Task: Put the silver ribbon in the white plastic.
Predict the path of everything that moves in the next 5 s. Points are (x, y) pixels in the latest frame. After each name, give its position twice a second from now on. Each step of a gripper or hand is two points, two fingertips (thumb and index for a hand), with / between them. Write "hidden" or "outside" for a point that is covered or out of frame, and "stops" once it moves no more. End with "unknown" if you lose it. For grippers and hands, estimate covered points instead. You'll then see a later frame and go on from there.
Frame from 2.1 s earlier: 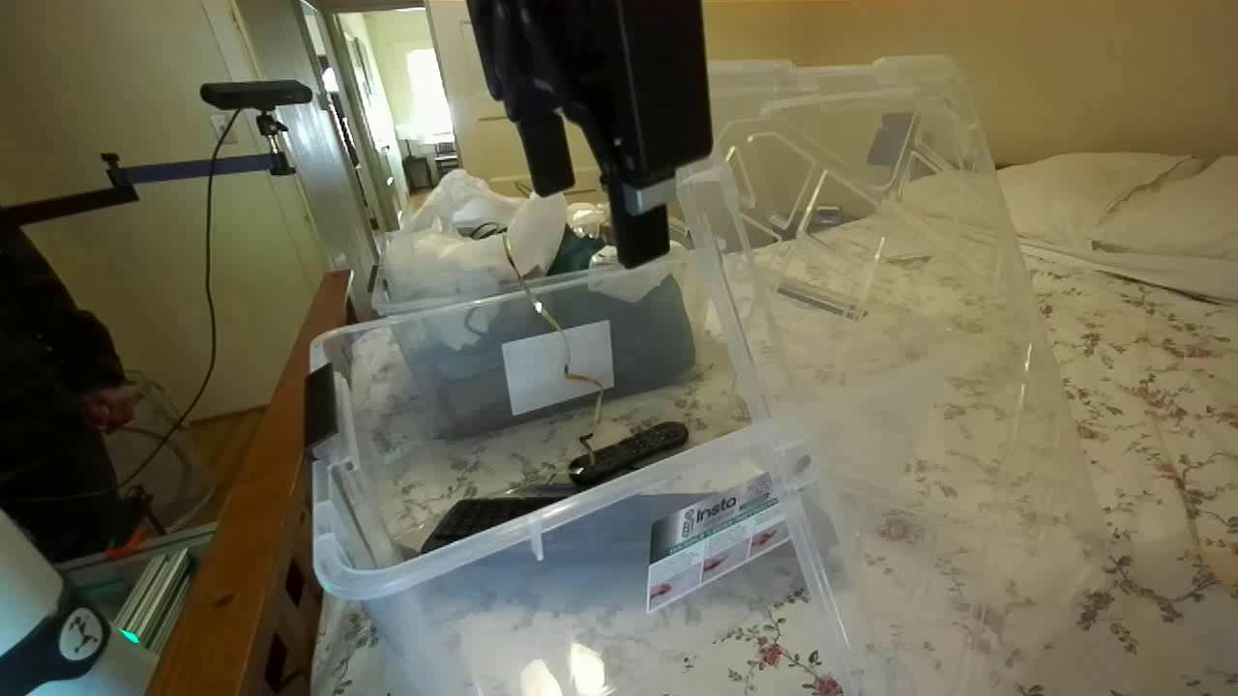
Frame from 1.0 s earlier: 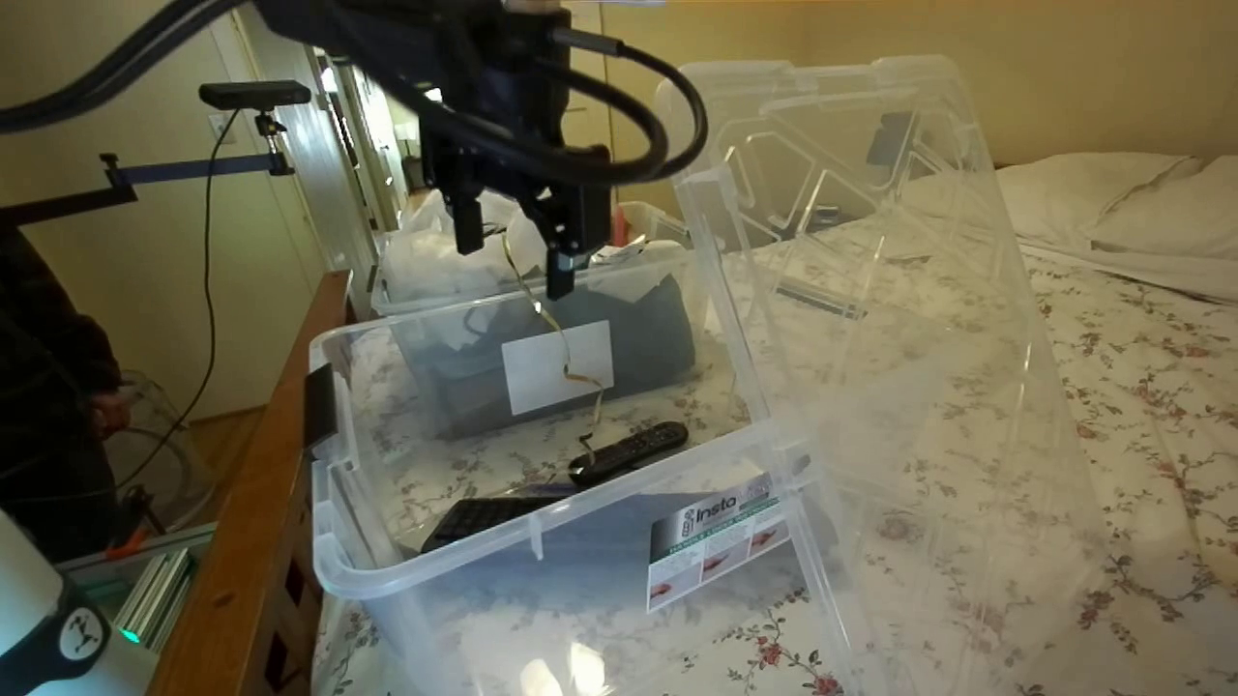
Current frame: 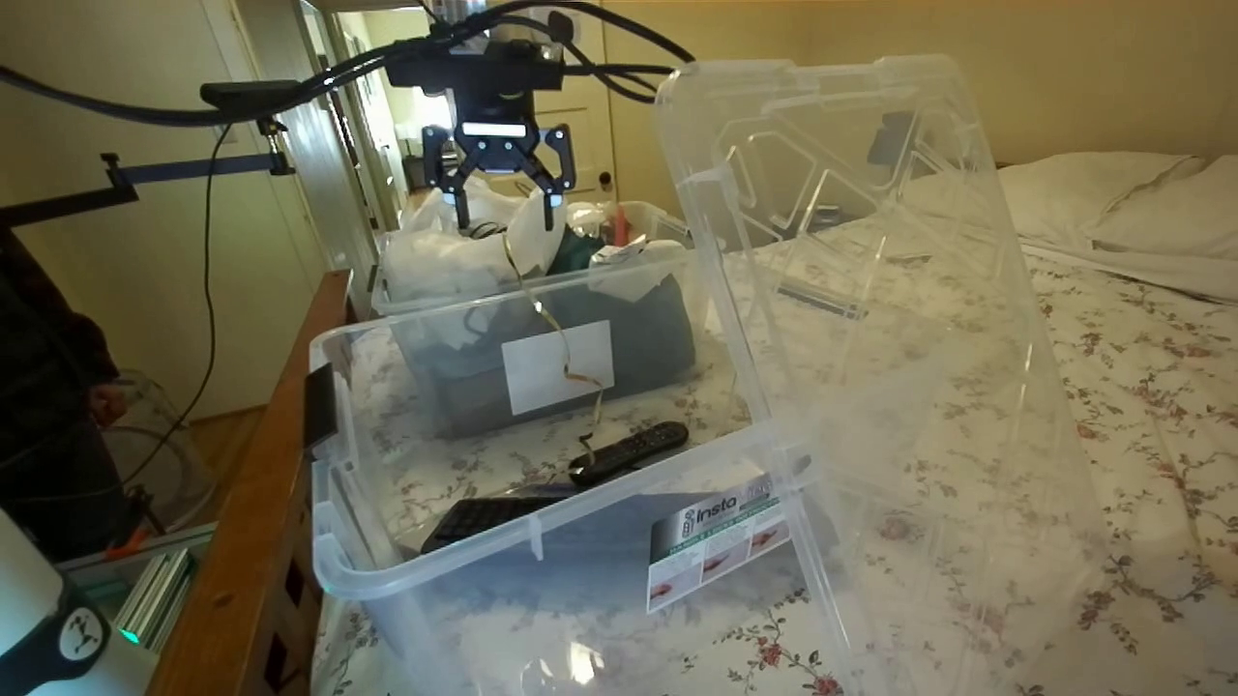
silver ribbon: (557, 340) (557, 340) (557, 340) (558, 340) (563, 338) (561, 328) (508, 291) (494, 262) (497, 268) (488, 252) (477, 233)
person's hand: (124, 392)/(118, 416) (128, 392)/(121, 416) (132, 391)/(124, 416) (135, 391)/(128, 416) (136, 391)/(128, 417) (138, 394)/(130, 419) (141, 391)/(133, 416) (120, 387)/(112, 413) (79, 392)/(70, 415) stops
gripper: (548, 230)/(470, 229) (539, 244)/(463, 241) (533, 275)/(464, 271) (535, 284)/(489, 282) (533, 273)/(523, 273) (529, 251)/(528, 251) (447, 154)/(447, 154) (430, 124)/(430, 124) (431, 129)/(430, 129) (402, 142)/(401, 142) (431, 130)/(430, 130)

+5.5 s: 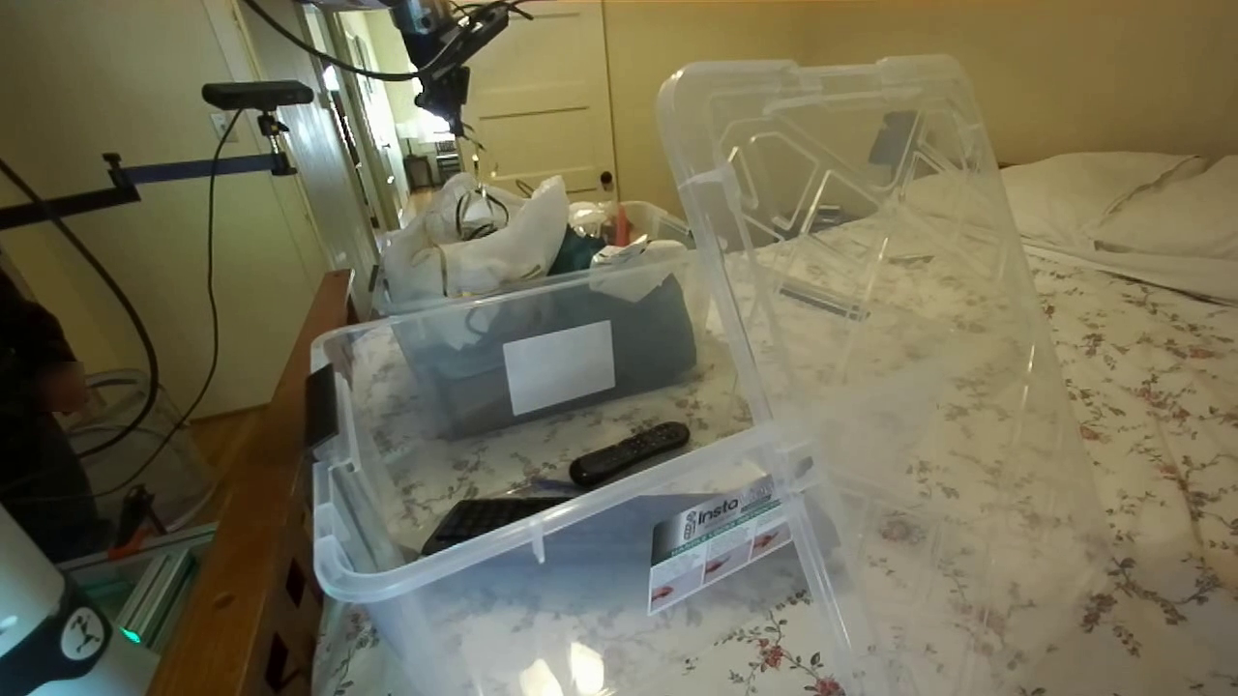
silver ribbon: (466, 215) (462, 223) (458, 231) (457, 234) (457, 235) (457, 236) (457, 236) (457, 236) (457, 238) (457, 236) (458, 225)
gripper: (459, 135)/(458, 135) (459, 157)/(458, 158) (442, 195)/(442, 195) (484, 230)/(484, 230) (479, 199)/(456, 205) (449, 152)/(397, 156) (473, 183)/(423, 185) (475, 198)/(431, 202) (475, 227)/(446, 231) (465, 233)/(458, 233) (454, 214)/(453, 214)

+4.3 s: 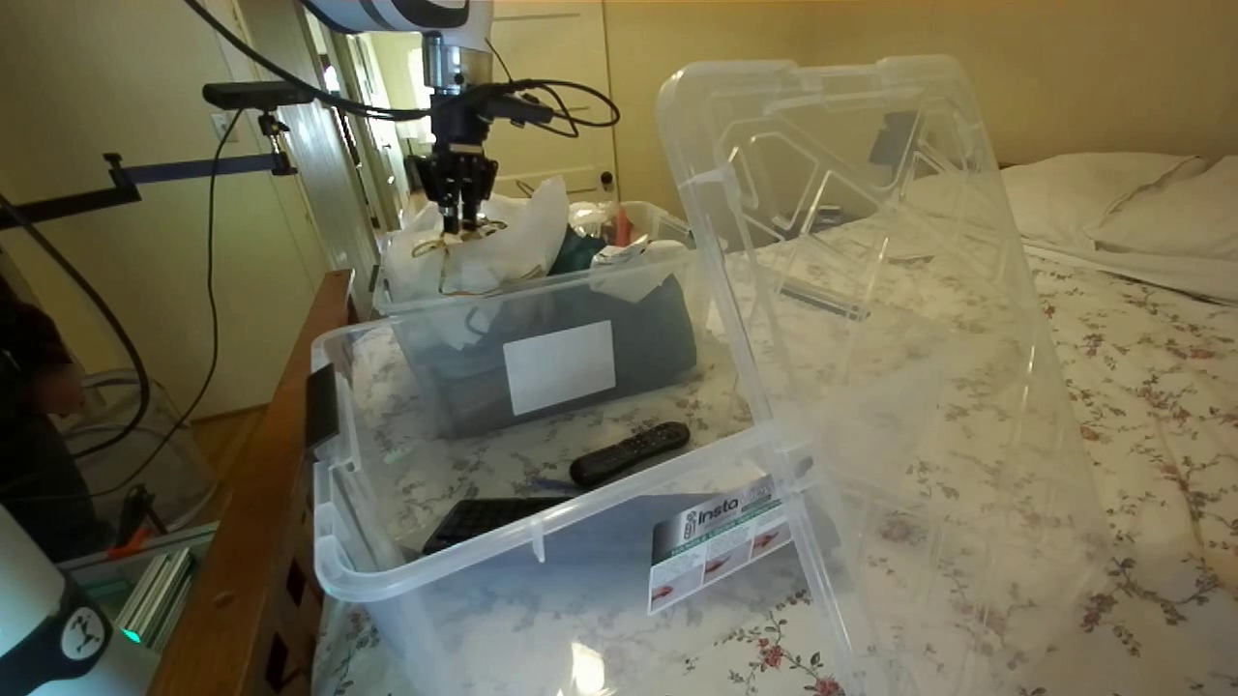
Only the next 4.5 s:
silver ribbon: (457, 238) (457, 233) (461, 212) (469, 203) (473, 209) (476, 219) stops
person's hand: (83, 387)/(75, 408) (85, 385)/(77, 408) (95, 381)/(89, 403) (105, 375)/(97, 396) (104, 375)/(96, 397) (101, 377)/(93, 400) (101, 378)/(93, 402) (103, 383)/(95, 405) stops
gripper: (470, 231)/(452, 233) (461, 231)/(461, 231) (440, 182)/(439, 182) (446, 147)/(446, 147) (489, 159)/(489, 160) (483, 190)/(483, 190) (472, 241)/(472, 241) (466, 225)/(455, 229) (442, 138)/(412, 149) (466, 95)/(416, 112)

